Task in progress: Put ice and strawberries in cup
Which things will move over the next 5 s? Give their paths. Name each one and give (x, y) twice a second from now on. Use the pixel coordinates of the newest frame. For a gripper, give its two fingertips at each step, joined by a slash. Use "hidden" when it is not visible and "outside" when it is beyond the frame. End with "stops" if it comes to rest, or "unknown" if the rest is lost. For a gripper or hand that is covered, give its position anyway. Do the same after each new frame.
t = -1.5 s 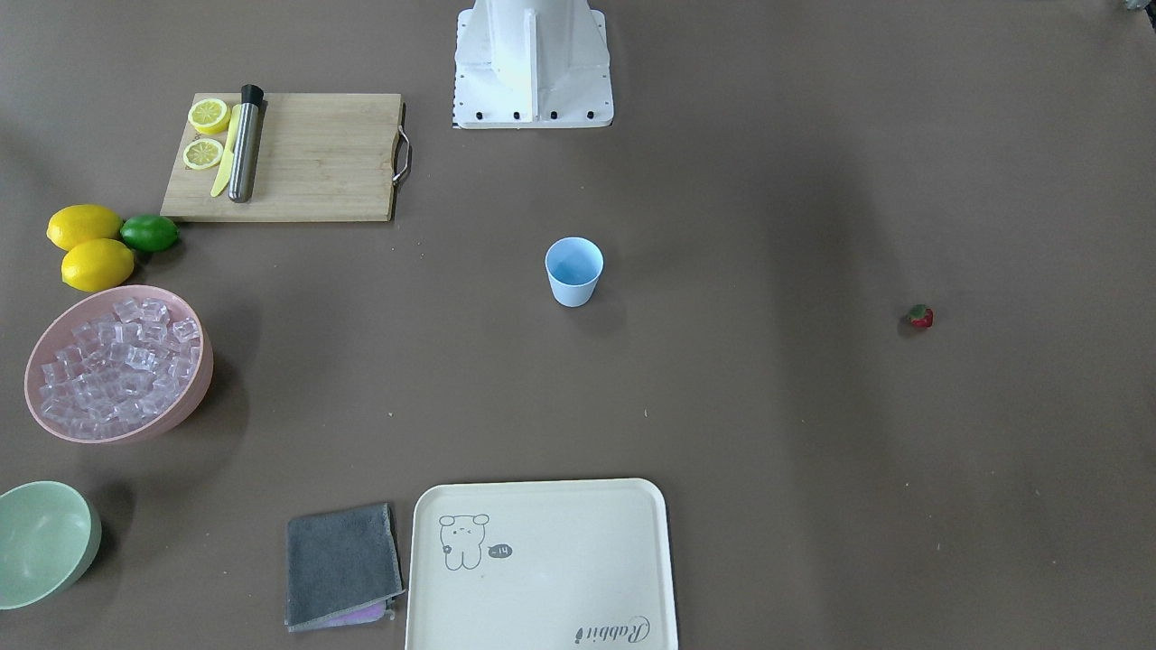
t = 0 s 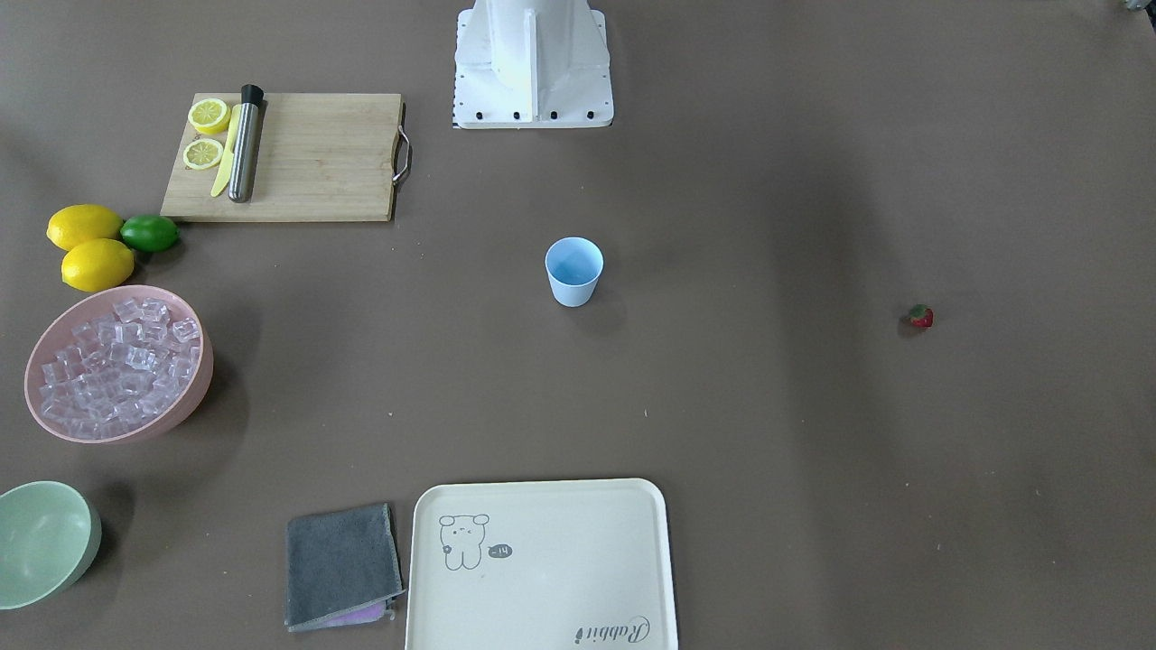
robot's right gripper: outside outside outside outside outside outside outside (86, 349)/outside (135, 347)/(49, 352) (157, 352)/(73, 357) (157, 355)/(80, 359)

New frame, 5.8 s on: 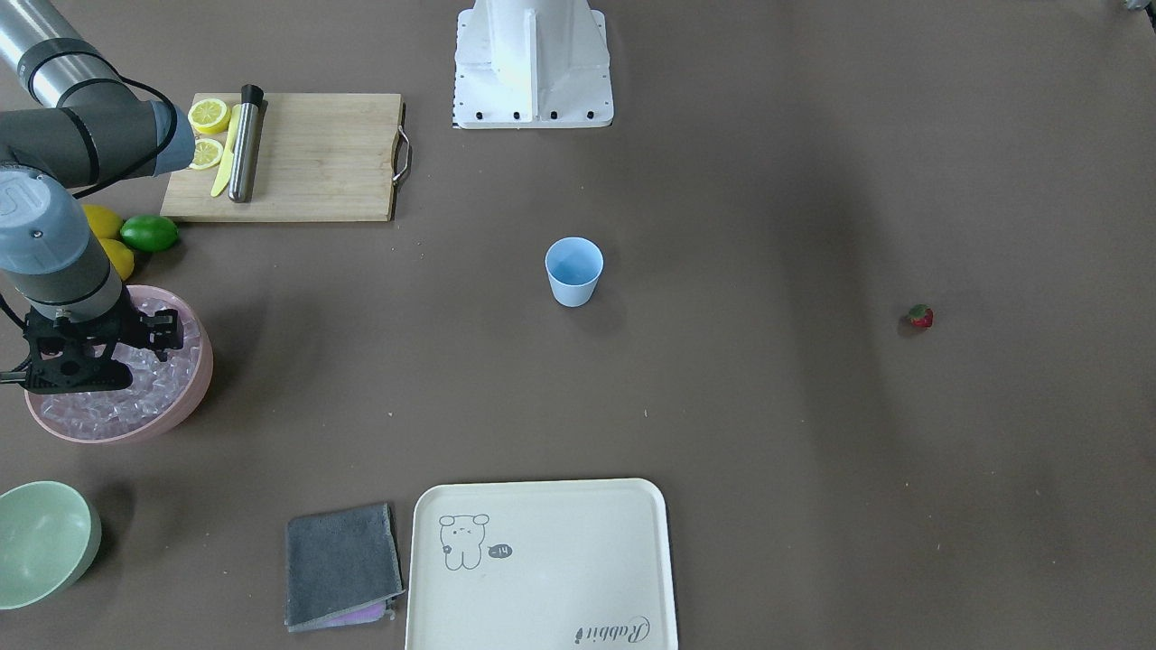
clear ice cube: (139, 359) (125, 358) (112, 357) (98, 356) (267, 315) (419, 281) (514, 265) (574, 258) (572, 266) stops
robot's right gripper: (162, 355)/(93, 358) (156, 356)/(111, 358) (154, 359)/(116, 361) (129, 356)/(88, 359) (210, 336)/(170, 341) (472, 274)/(438, 277) (581, 250)/(550, 251) (592, 266)/(561, 267) (598, 264)/(556, 264) (609, 245)/(542, 248) (452, 299)/(373, 301)

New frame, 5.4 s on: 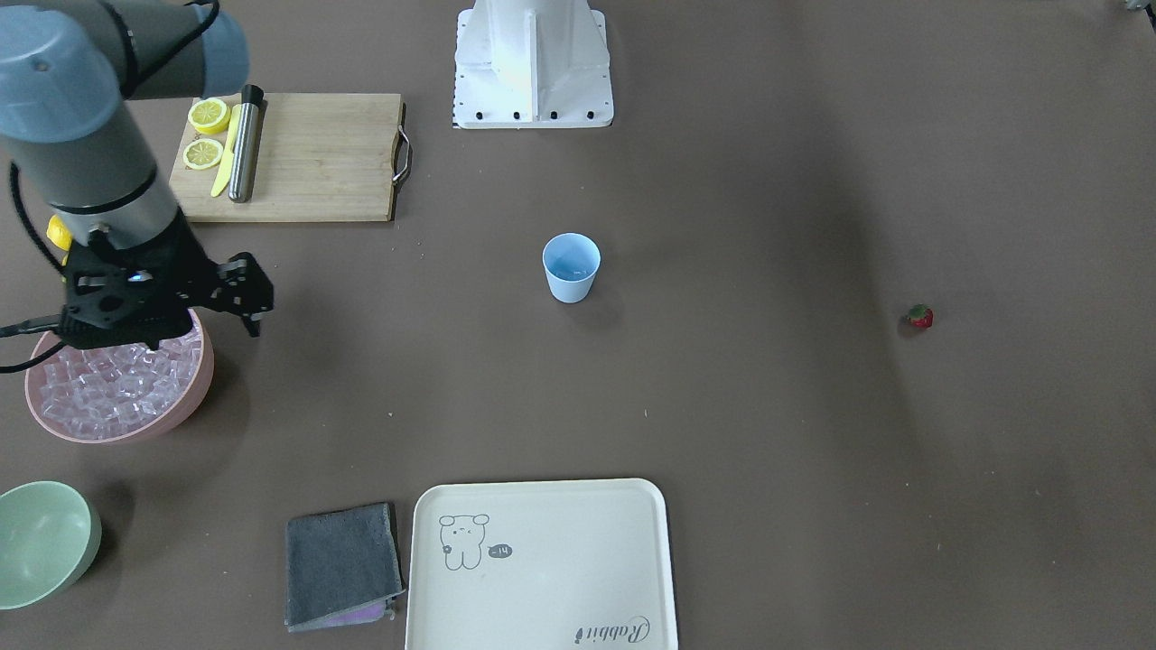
clear ice cube: (132, 381) (132, 381) (132, 381) (132, 381) (132, 381) (135, 377) (140, 370) (145, 363) (148, 359) (146, 358) (199, 328)
robot's right gripper: (259, 331)/(168, 343) (142, 329)/(49, 346) (103, 322)/(10, 340) (115, 326)/(52, 339) (145, 347)/(92, 361) (147, 347)/(90, 366) (150, 344)/(99, 362) (152, 339)/(101, 356) (162, 339)/(117, 354) (155, 342)/(125, 352) (134, 349)/(106, 358)

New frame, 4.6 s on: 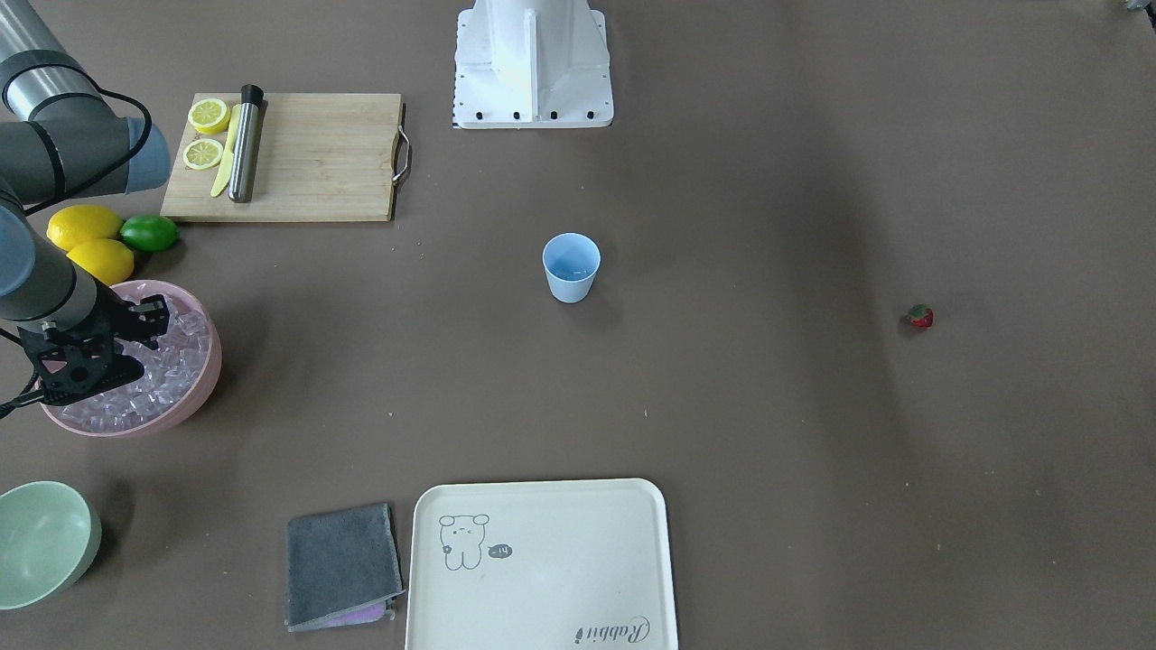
clear ice cube: (146, 358) (211, 321) (307, 272) (402, 245) (495, 240) (561, 241) (566, 257) (571, 271) stops
robot's left gripper: outside outside outside outside outside outside outside outside outside (1117, 358)/(1044, 336) (1042, 336)/(975, 316)
robot's right gripper: (152, 343)/(126, 352) (131, 349)/(102, 358) (213, 289)/(183, 298) (506, 219)/(480, 223) (563, 232)/(538, 233) (574, 240)/(550, 240) (601, 251)/(564, 250) (620, 243)/(553, 242) (509, 220)/(437, 222) (355, 255)/(277, 265) (294, 285)/(214, 294)

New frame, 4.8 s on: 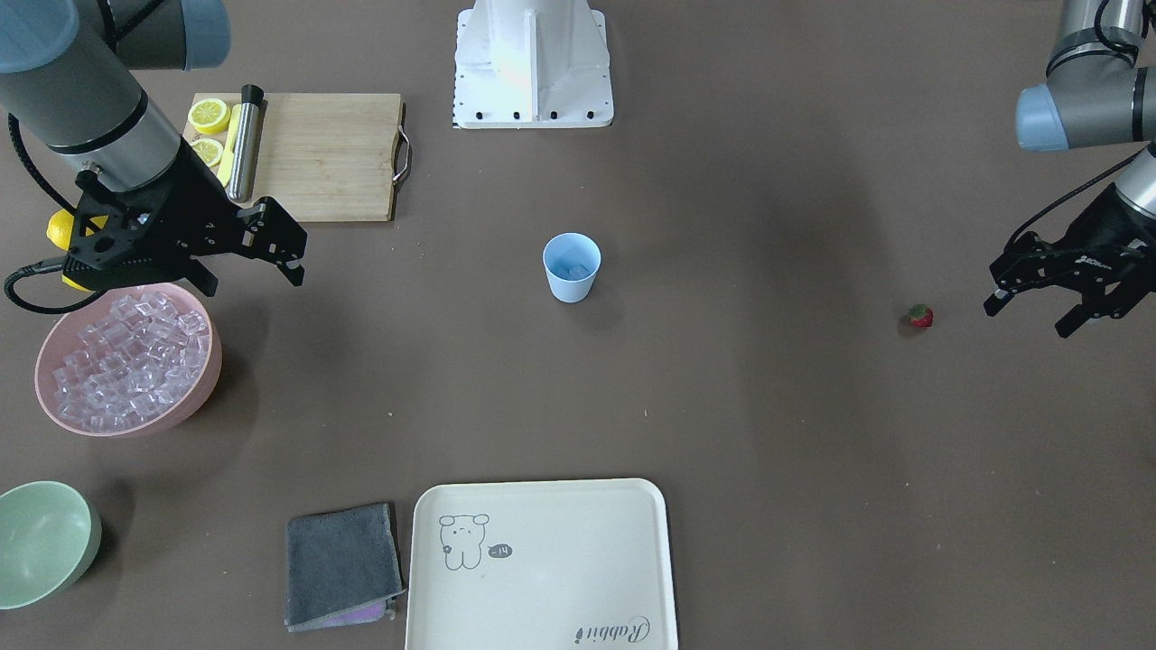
red strawberry: (919, 318) (919, 318) (919, 318) (919, 318) (919, 318) (902, 320) (843, 321) (774, 315) (596, 247) (584, 251) (576, 257)
robot's left gripper: (1062, 337)/(993, 316) (1016, 337)/(949, 319) (973, 326)/(911, 308) (956, 327)/(897, 310) (946, 331)/(896, 316) (928, 330)/(905, 323) (941, 362)/(916, 355) (790, 333)/(761, 327) (605, 260)/(578, 254) (587, 269)/(563, 263) (585, 267)/(561, 262)

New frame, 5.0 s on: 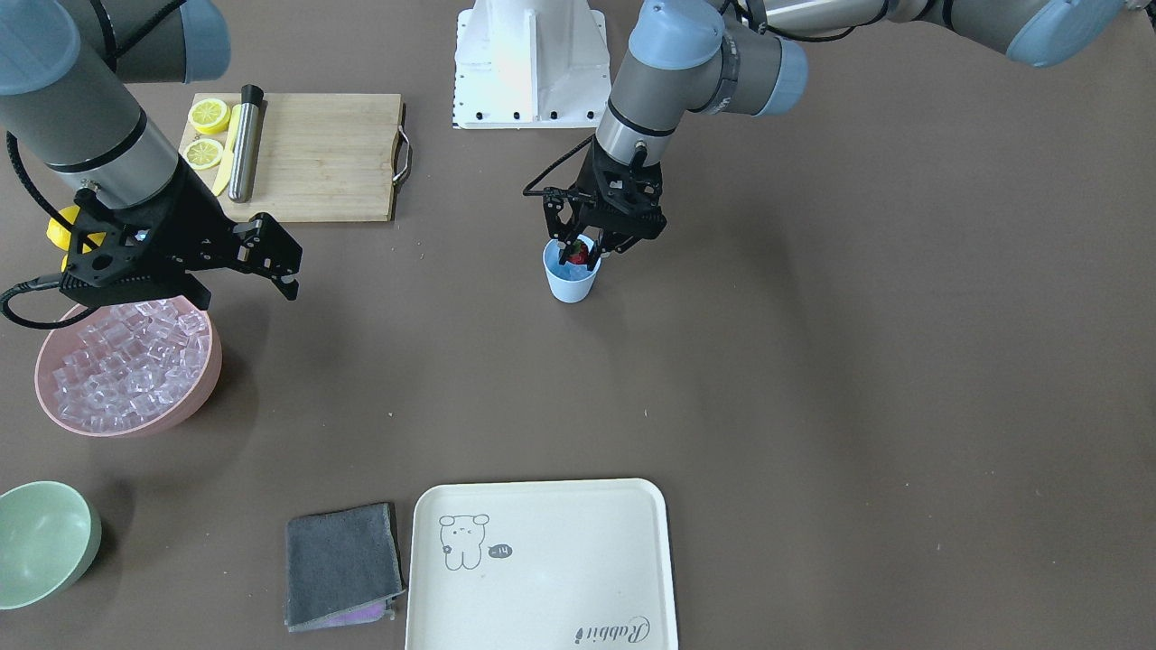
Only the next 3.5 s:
robot's left gripper: (585, 267)/(561, 262) (587, 261)/(537, 251) (647, 306)/(579, 292) (835, 398)/(759, 387) outside/(1126, 346) outside outside outside
robot's right gripper: (292, 295)/(211, 304) (291, 294)/(210, 303) (287, 295)/(206, 303) (250, 305)/(168, 313) (48, 304)/outside outside outside outside

